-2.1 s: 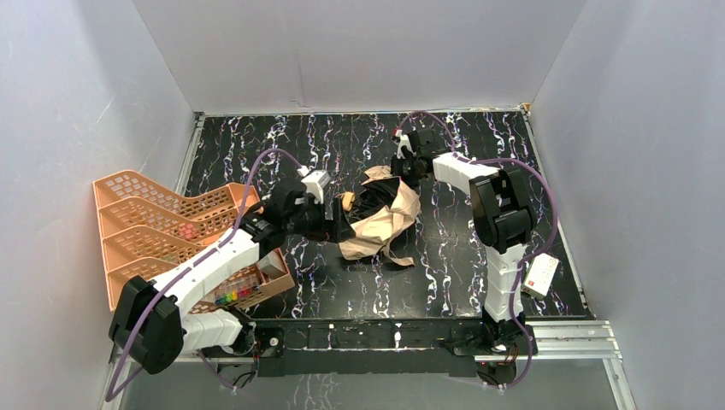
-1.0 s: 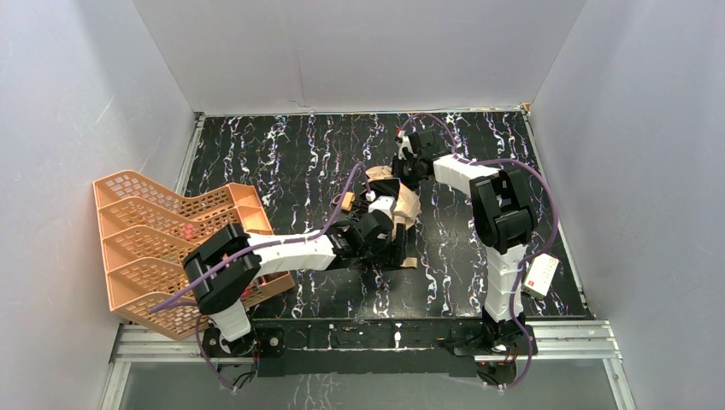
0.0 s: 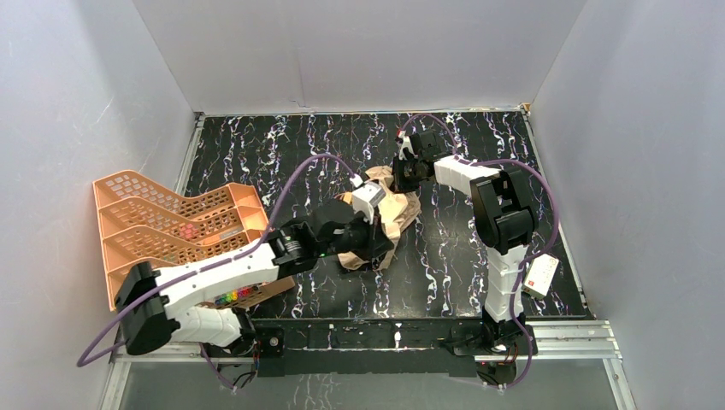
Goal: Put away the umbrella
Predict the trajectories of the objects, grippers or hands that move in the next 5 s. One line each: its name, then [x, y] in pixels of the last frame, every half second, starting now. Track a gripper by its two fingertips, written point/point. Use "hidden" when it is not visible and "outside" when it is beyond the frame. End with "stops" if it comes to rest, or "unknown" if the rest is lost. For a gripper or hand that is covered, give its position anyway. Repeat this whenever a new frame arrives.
beige and black folding umbrella: [379, 219] [378, 219] [376, 215] [378, 207] [378, 208] [379, 210] [380, 209] [381, 207] [384, 208] stops
robot's left gripper: [393, 244]/[394, 245] [391, 210]/[392, 210] [374, 158]/[375, 158] [383, 144]/[384, 144] [384, 166]/[385, 166] [382, 176]/[384, 175] [375, 179]/[384, 178] [346, 161]/[364, 158] [351, 194]/[371, 190] [351, 204]/[372, 202] [329, 187]/[355, 188]
robot's right gripper: [387, 193]/[387, 193] [385, 193]/[385, 193] [382, 192]/[382, 192] [391, 180]/[397, 180] [397, 161]/[400, 160] [366, 185]/[368, 184] [378, 187]/[378, 187] [382, 190]/[382, 190] [382, 191]/[382, 191] [383, 192]/[383, 192] [391, 191]/[391, 191]

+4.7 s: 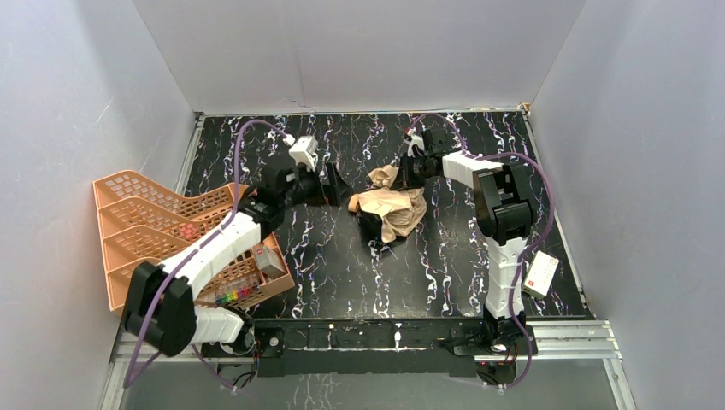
beige and black folding umbrella: [389, 206] [389, 206] [389, 206] [389, 206] [389, 205] [390, 205] [390, 206] [390, 207] [390, 208] [389, 212] [386, 224]
robot's left gripper: [330, 190]/[356, 191] [358, 245]/[385, 253] [376, 235]/[396, 239] [385, 233]/[387, 233] [382, 218]/[383, 219] [383, 221]/[385, 222] [361, 231]/[389, 243] [363, 215]/[388, 222] [379, 219]/[385, 222] [372, 248]/[373, 248] [374, 286]/[375, 287]

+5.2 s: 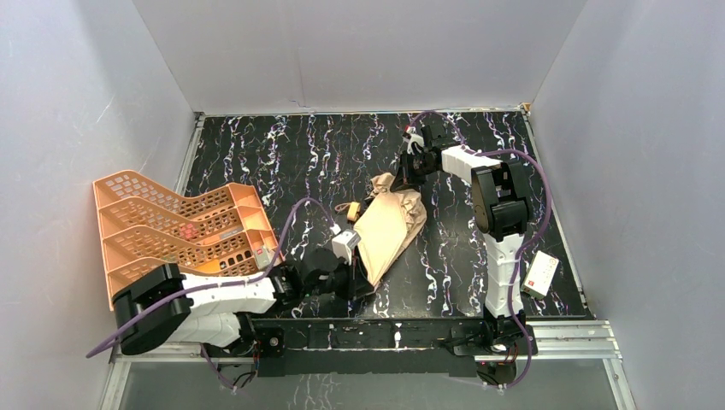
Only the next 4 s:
robot's left gripper: [374, 288]/[374, 289] [391, 302]/[393, 303] [386, 294]/[405, 303] [352, 276]/[377, 286] [350, 195]/[376, 196] [364, 175]/[388, 171] [368, 178]/[390, 175] [381, 178]/[386, 178] [385, 162]/[386, 162]
robot's right gripper: [392, 188]/[392, 188] [392, 175]/[394, 175] [415, 153]/[423, 152] [402, 215]/[407, 215] [383, 253]/[384, 253] [389, 267]/[390, 267] stops

